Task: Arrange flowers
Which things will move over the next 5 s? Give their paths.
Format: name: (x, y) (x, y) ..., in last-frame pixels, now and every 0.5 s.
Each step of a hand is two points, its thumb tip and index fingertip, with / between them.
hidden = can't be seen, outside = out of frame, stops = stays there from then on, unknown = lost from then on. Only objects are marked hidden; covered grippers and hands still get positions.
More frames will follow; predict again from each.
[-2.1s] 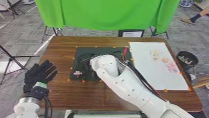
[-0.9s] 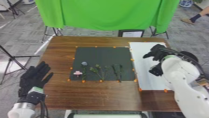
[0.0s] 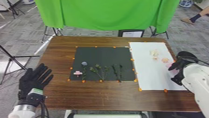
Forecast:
large pink flower: (172, 68) (170, 70) (166, 67) (125, 53) (93, 61) (93, 66) (94, 68) stops
right robot hand: (176, 69)/(169, 69) (173, 72)/(169, 73) (169, 71)/(163, 69) (132, 58)/(125, 55) (98, 63)/(94, 61) (96, 67)/(92, 65) (99, 69)/(92, 65) (128, 53)/(122, 52) (147, 53)/(141, 53) (156, 57)/(151, 59) (156, 61)/(152, 62)

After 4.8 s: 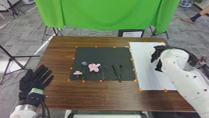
small yellow flower: (155, 59) hidden hidden hidden (108, 63) (105, 66) (103, 68) stops
round peach flower: hidden hidden hidden hidden (165, 60) (165, 60) (165, 60) (165, 60) (165, 60) (160, 57) (153, 54)
left robot hand: (53, 76)/(51, 71) (54, 77)/(53, 71) (55, 76)/(53, 71) (56, 76)/(54, 71) (57, 76)/(55, 71) (58, 76)/(55, 71) (57, 77)/(54, 72) (55, 77)/(53, 72) (53, 77)/(51, 72) stops
right robot hand: (156, 60)/(152, 62) (156, 62)/(154, 63) (140, 62)/(138, 63) (125, 63)/(122, 63) (109, 64)/(106, 63) (108, 66)/(103, 64) (112, 66)/(106, 64) (137, 64)/(130, 64) (161, 63)/(154, 63) (161, 61)/(155, 61) (156, 59)/(151, 58)

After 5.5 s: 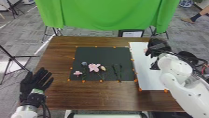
round peach flower: (147, 50) (128, 58) (117, 63) (117, 65) stops
large cream flower: hidden hidden (154, 53) (154, 53) (154, 53) hidden (154, 53) (154, 53) (145, 58) (136, 63) (128, 67)
left robot hand: (53, 78)/(51, 73) (53, 78)/(51, 73) (53, 77)/(51, 72) (53, 78)/(51, 73) (53, 78)/(51, 73) (54, 78)/(52, 73) (60, 75)/(58, 70) (60, 73)/(58, 68) (60, 74)/(57, 69) (59, 76)/(56, 71) (58, 77)/(56, 72)
right robot hand: (151, 57)/(146, 55) (131, 62)/(128, 60) (120, 66)/(117, 64) (120, 66)/(117, 65) (125, 63)/(119, 62) (143, 53)/(135, 50) (152, 52)/(146, 49) (153, 56)/(150, 58) (145, 60)/(141, 60) (138, 63)/(133, 62) (131, 67)/(126, 64)

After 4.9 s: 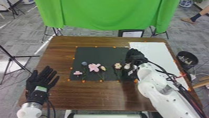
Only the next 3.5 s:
left robot hand: (58, 77)/(56, 72) (57, 77)/(54, 72) (56, 76)/(53, 71) (55, 74)/(52, 69) (46, 66)/(42, 61) (39, 59)/(32, 54) (34, 55)/(27, 49) (30, 47)/(23, 40)
right robot hand: (131, 66)/(126, 64) (132, 68)/(125, 65) (136, 66)/(127, 60) (144, 61)/(132, 51) (147, 49)/(144, 34) (149, 38)/(156, 20) (152, 35)/(159, 16) (149, 35)/(156, 16)

